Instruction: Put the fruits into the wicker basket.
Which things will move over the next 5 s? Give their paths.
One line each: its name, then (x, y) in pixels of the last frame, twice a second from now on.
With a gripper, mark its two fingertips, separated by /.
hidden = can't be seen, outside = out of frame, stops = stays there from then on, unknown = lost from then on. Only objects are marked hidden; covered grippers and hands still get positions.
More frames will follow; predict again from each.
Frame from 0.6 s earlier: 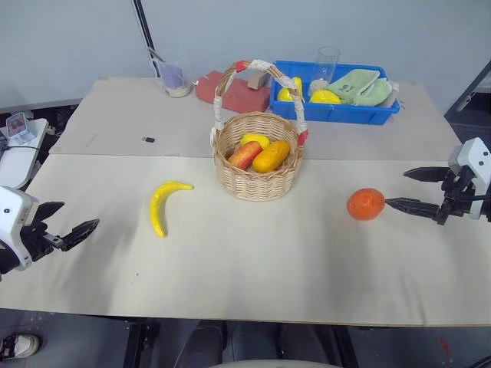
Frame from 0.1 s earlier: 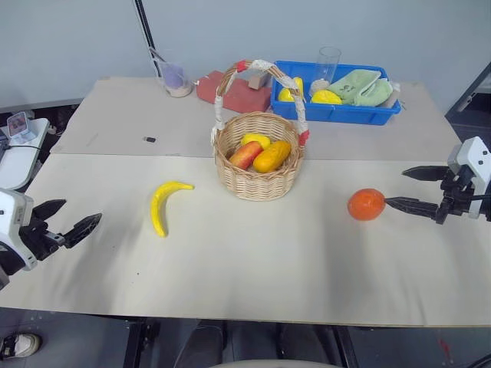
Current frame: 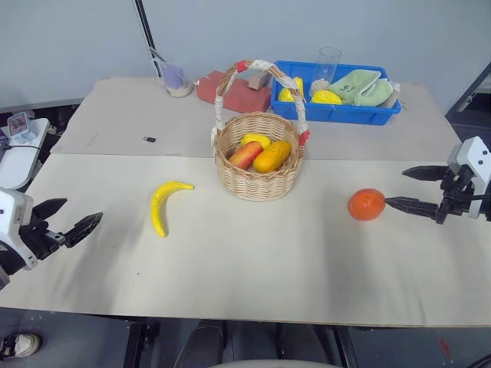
yellow banana: (163, 203) (163, 203) (163, 203) (187, 180) (227, 142) (265, 129) (264, 143) (263, 157) (262, 166) stops
round orange fruit: (366, 204) (366, 204) (366, 204) (366, 204) (366, 204) (366, 204) (365, 204) (364, 204) (339, 195) (248, 158) (236, 152)
left gripper: (68, 199)/(104, 212) (100, 205)/(133, 212) (132, 211)/(162, 212) (165, 190)/(190, 190) (200, 152)/(217, 155) (235, 118)/(250, 130) (235, 144)/(248, 168) (235, 169)/(246, 206) (222, 184)/(234, 225) (178, 172)/(201, 205) (178, 164)/(203, 197)
right gripper: (401, 173)/(384, 200) (360, 167)/(349, 200) (320, 160)/(315, 200) (307, 157)/(302, 200) (314, 156)/(306, 198) (320, 156)/(308, 196) (339, 170)/(325, 202) (357, 185)/(342, 207) (345, 184)/(328, 203) (257, 143)/(238, 165) (260, 135)/(237, 150)

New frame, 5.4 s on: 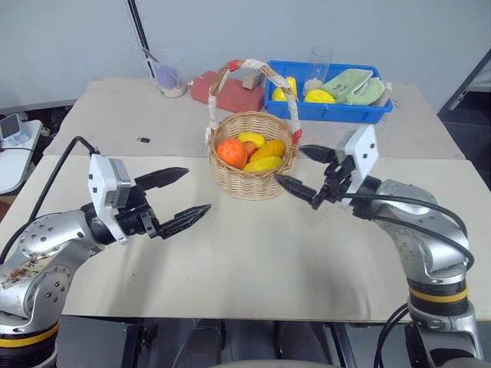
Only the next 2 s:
yellow banana: (262, 165) (260, 165) (266, 162) (314, 159) (340, 160)
round orange fruit: (232, 153) (231, 153) (237, 146) (283, 145) (313, 140)
wicker basket: (252, 145) (251, 145) (259, 141) (308, 139) (338, 138)
red mango: (241, 155) (240, 155) (249, 152) (293, 148) (322, 147)
orange-yellow papaya: (267, 154) (265, 154) (274, 153) (319, 148) (348, 151)
small yellow fruit: (251, 140) (250, 140) (260, 139) (304, 134) (335, 134)
left gripper: (189, 169)/(212, 205) (199, 166)/(219, 203) (201, 163)/(222, 200) (202, 155)/(224, 191) (206, 147)/(228, 184)
right gripper: (298, 148)/(274, 176) (301, 126)/(273, 140) (299, 127)/(290, 129) (351, 122)/(341, 122) (384, 125)/(367, 126)

